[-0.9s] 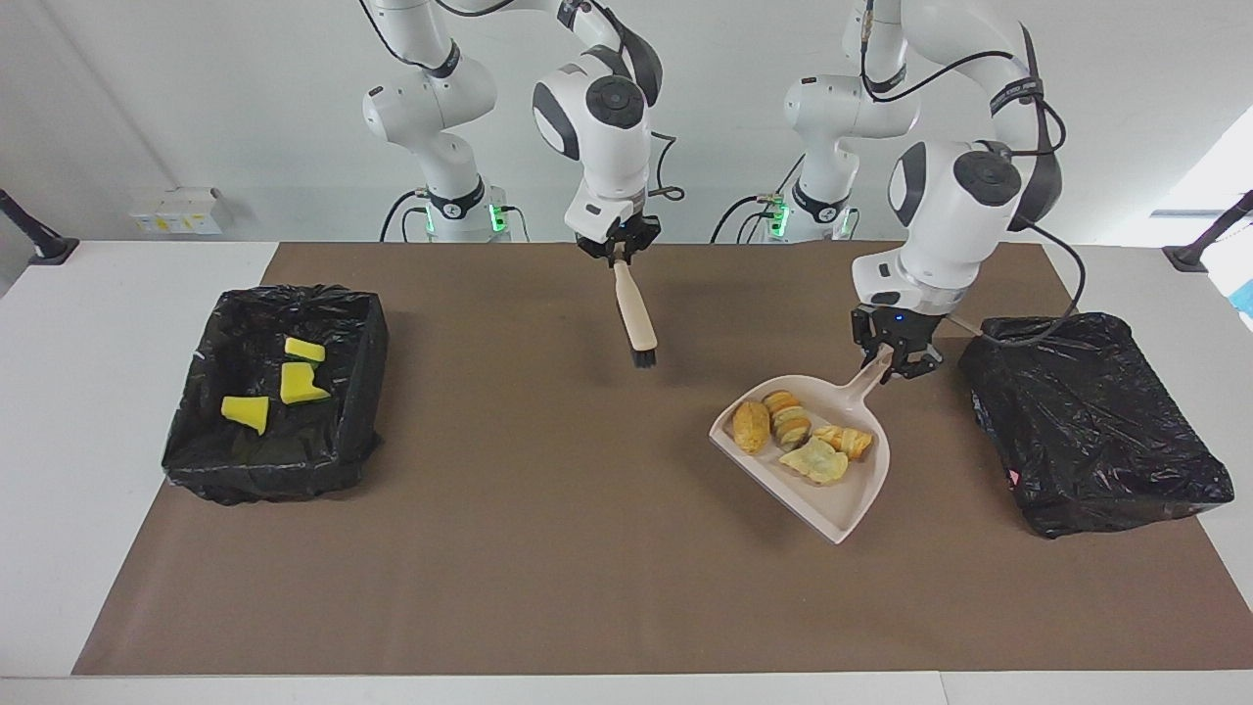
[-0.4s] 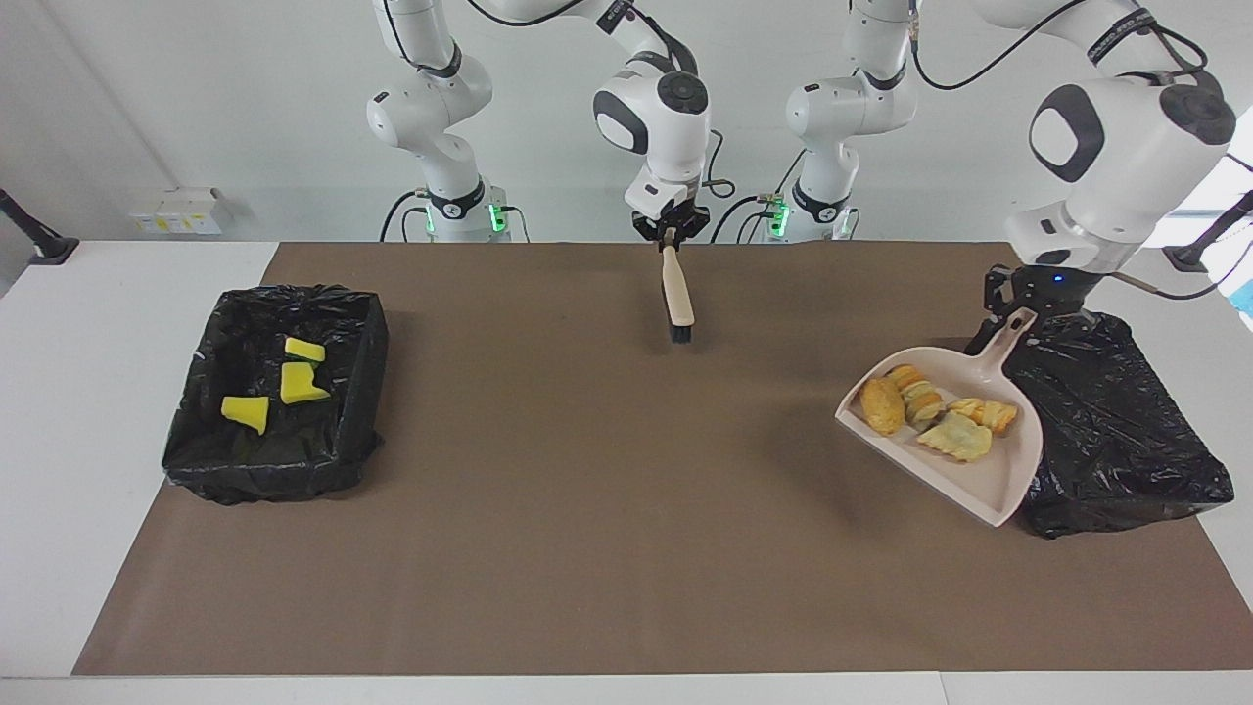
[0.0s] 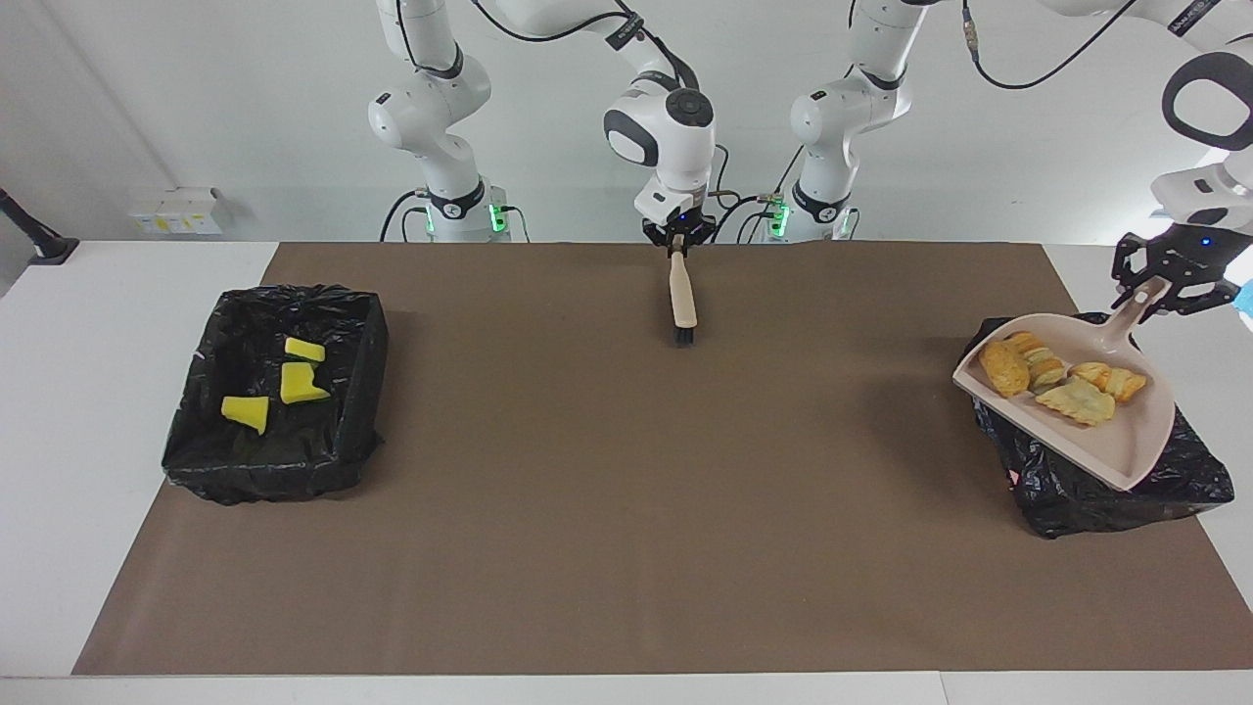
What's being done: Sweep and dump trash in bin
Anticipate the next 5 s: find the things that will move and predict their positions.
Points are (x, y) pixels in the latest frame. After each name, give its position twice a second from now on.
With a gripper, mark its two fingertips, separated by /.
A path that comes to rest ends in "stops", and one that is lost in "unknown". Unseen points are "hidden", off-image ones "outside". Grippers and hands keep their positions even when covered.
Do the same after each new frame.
beige dustpan: (1071, 392) (1153, 361) (1165, 382) (1178, 382) (1182, 372) (1150, 362) (1048, 373) (877, 400) (733, 429) (687, 453) (693, 453)
golden oval pastry: (1002, 366) (1082, 333) (1085, 355) (1048, 363) (1016, 362) (1016, 362) hidden (1016, 362) stops
striped bread roll: (1038, 358) (1121, 327) (1130, 353) (1087, 374) (1049, 382) (1049, 382) hidden (1049, 382) stops
golden croissant-like pastry: (1110, 380) (1194, 353) (1174, 392) (1127, 419) (1091, 429) (1083, 432) stops
pale flat pastry: (1075, 401) (1155, 366) (1125, 399) (1076, 423) (1047, 431) (1047, 431) hidden (1047, 431) stops
robot's left gripper: (1123, 305)/(1145, 317) (1233, 278)/outside outside outside outside outside (1143, 275)/(1168, 288) (889, 299)/(911, 305) (713, 344)/(732, 347) (690, 371)/(707, 374) (694, 372)/(712, 374)
robot's right gripper: (672, 255)/(684, 255) (657, 244)/(696, 244) (607, 240)/(659, 235) (494, 272)/(553, 257) (374, 287)/(440, 273) (304, 278)/(376, 274) (254, 258)/(329, 258) (260, 257)/(334, 257) (280, 256)/(352, 254) stops

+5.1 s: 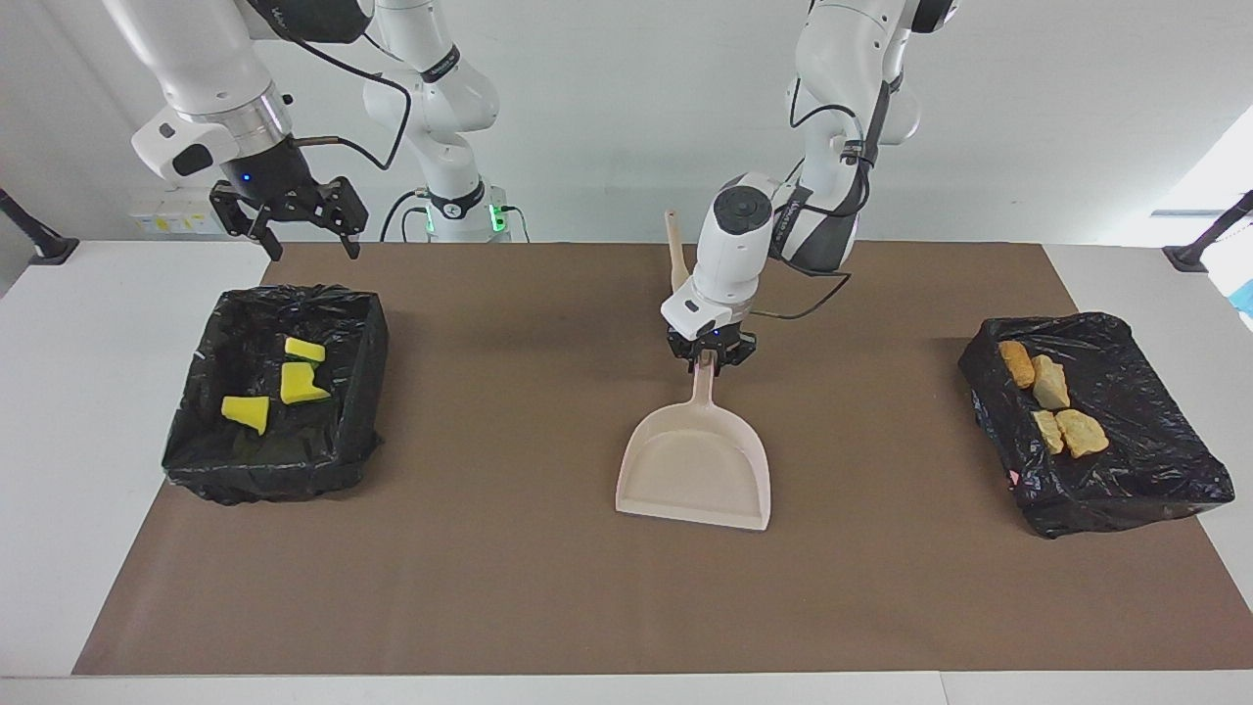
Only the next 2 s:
robot's left gripper: (692, 371)/(715, 374) (708, 371)/(762, 375) (843, 346)/(903, 351) (936, 328)/(1001, 335) (972, 282)/(1043, 290)

